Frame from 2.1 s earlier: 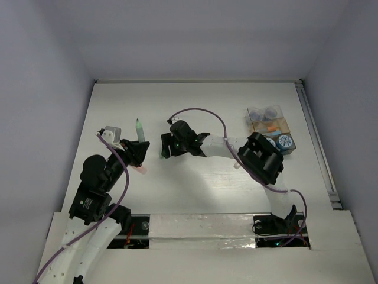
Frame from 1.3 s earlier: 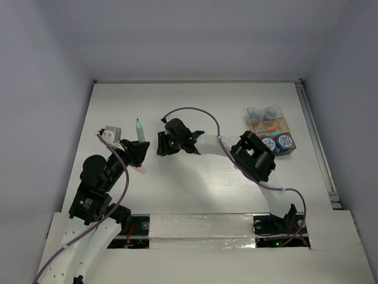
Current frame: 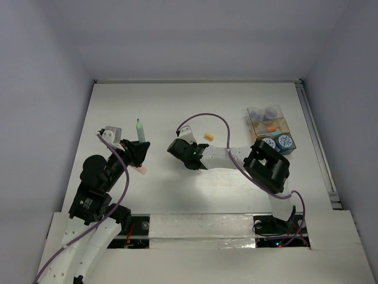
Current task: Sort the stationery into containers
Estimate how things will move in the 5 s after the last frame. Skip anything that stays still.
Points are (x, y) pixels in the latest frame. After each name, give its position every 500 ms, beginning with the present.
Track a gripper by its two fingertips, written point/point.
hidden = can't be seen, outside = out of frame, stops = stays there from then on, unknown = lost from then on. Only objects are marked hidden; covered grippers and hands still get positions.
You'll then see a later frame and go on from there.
robot's right gripper: (193, 156)/(197, 154) (191, 159)/(201, 156) (190, 161)/(199, 158) (192, 156)/(199, 154) (194, 158)/(200, 156) (195, 155)/(200, 154) (198, 153)/(203, 152) (197, 154)/(207, 150) (196, 156)/(208, 153) (197, 154)/(206, 152) (198, 151)/(203, 150)

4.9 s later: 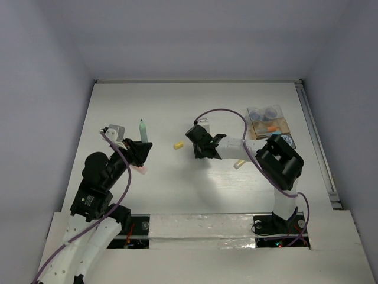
green highlighter: (144, 133) (152, 134) (160, 135) (161, 136) (160, 136) (158, 135) (156, 136) (154, 137) (154, 139) (153, 141) (155, 151)
green cap: hidden hidden (181, 110) (159, 118) (157, 118) (157, 118) (156, 121) (154, 124) (153, 127) (152, 129) (155, 141)
robot's left gripper: (148, 141)/(150, 142) (156, 143)/(159, 144) (163, 145)/(165, 146) (163, 145)/(165, 146) (163, 145)/(165, 146) (160, 144)/(162, 145) (159, 144)/(161, 145) (158, 146)/(160, 147) (157, 149)/(159, 149) (156, 151)/(158, 151) (157, 161)/(159, 162)
robot's right gripper: (198, 152)/(204, 151) (198, 148)/(203, 147) (179, 105)/(184, 105) (156, 112)/(159, 111) (154, 113)/(158, 112) (155, 113)/(159, 112) (151, 117)/(155, 117) (150, 122)/(153, 121) (149, 126)/(153, 125) (148, 128)/(152, 127) (152, 141)/(155, 140)

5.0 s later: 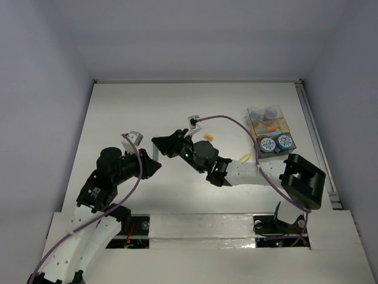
green highlighter: (155, 152) (154, 158) (172, 148) (203, 128) (261, 118) (266, 125) (264, 130) (265, 132) hidden (266, 133) (266, 133)
green cap: (155, 141) (154, 147) (174, 138) (206, 119) hidden hidden hidden hidden hidden (278, 132) (278, 132)
robot's left gripper: (157, 162)/(159, 162) (156, 168)/(158, 169) (155, 170)/(157, 170) (151, 145)/(162, 148) (151, 142)/(168, 149) (154, 143)/(170, 152) stops
robot's right gripper: (152, 142)/(155, 141) (150, 149)/(154, 148) (150, 151)/(154, 151) (179, 132)/(184, 131) (270, 100)/(274, 103) (278, 114)/(282, 117) (274, 119)/(277, 123) (270, 112)/(280, 121) (240, 143)/(256, 147) (235, 159)/(251, 162) (236, 158)/(250, 160)

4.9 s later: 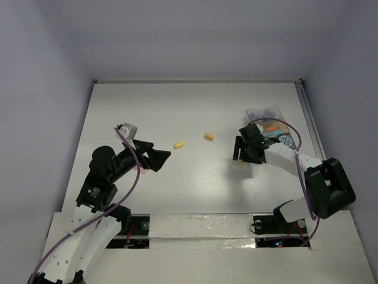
yellow highlighter: (243, 160) (243, 159) (231, 153) (189, 141) (176, 139) (164, 138) (161, 138) (157, 138) stops
robot's left gripper: (154, 143)/(170, 152) (154, 143)/(170, 151) (159, 144)/(172, 151) (165, 148)/(174, 152) (164, 146)/(171, 150) (163, 147)/(166, 149) (162, 149)/(164, 149) (159, 146)/(161, 146) stops
robot's right gripper: (236, 158)/(251, 160) (239, 157)/(245, 158) (232, 154)/(237, 155) (179, 139)/(183, 138) (164, 139)/(169, 138) (159, 142)/(163, 141) (160, 145)/(166, 143) (185, 140)/(188, 137) (177, 146)/(182, 137) (179, 151)/(183, 140) (177, 146)/(179, 142)

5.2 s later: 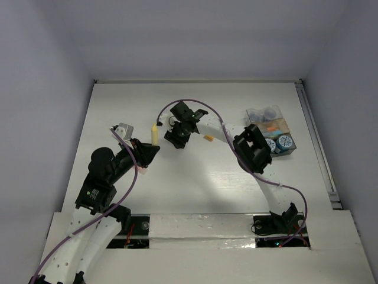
yellow highlighter: (155, 137) (155, 136) (156, 136) (158, 136) (159, 136) (159, 136) (157, 135) (155, 136) (155, 138) (156, 141) (156, 155)
yellow cap: hidden hidden hidden (169, 117) (165, 115) (159, 116) (157, 119) (155, 122) (155, 125) (156, 130) (157, 145)
robot's left gripper: (156, 145)/(158, 145) (156, 144)/(158, 145) (157, 145)/(159, 145) (159, 146)/(161, 146) (159, 146)/(161, 146) (159, 146)/(161, 146) (158, 145)/(160, 146) (156, 145)/(158, 145) (155, 147)/(157, 147) (156, 150)/(158, 150) (156, 165)/(158, 166)
robot's right gripper: (176, 148)/(179, 140) (175, 145)/(177, 139) (178, 143)/(181, 140) (175, 113)/(178, 113) (161, 113)/(165, 113) (157, 110)/(161, 110) (154, 115)/(158, 115) (153, 117)/(157, 117) (151, 124)/(155, 124) (153, 128)/(156, 128) (154, 146)/(157, 146)

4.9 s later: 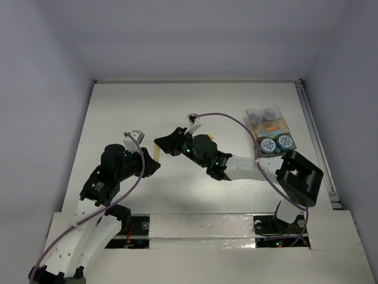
yellow highlighter: (157, 153) (153, 163) (152, 165) (159, 166) (227, 123) (264, 121) (266, 127) hidden hidden hidden (264, 131)
yellow cap: (158, 143) (153, 153) (152, 155) (159, 154) (232, 114) hidden hidden hidden hidden hidden (273, 130)
robot's left gripper: (156, 162)/(158, 162) (153, 173)/(155, 173) (152, 174)/(154, 174) (154, 160)/(158, 161) (148, 142)/(166, 147) (152, 143)/(169, 150) (152, 143)/(169, 151) (152, 143)/(169, 150) (150, 142)/(167, 149) (147, 141)/(165, 146) (117, 136)/(139, 133)
robot's right gripper: (154, 143)/(158, 143) (150, 155)/(153, 154) (149, 157)/(153, 156) (157, 151)/(161, 151) (227, 106)/(231, 108) (281, 107)/(285, 111) (278, 116)/(281, 120) (272, 114)/(279, 120) (209, 127)/(220, 123) (198, 142)/(208, 137) (144, 172)/(152, 159)

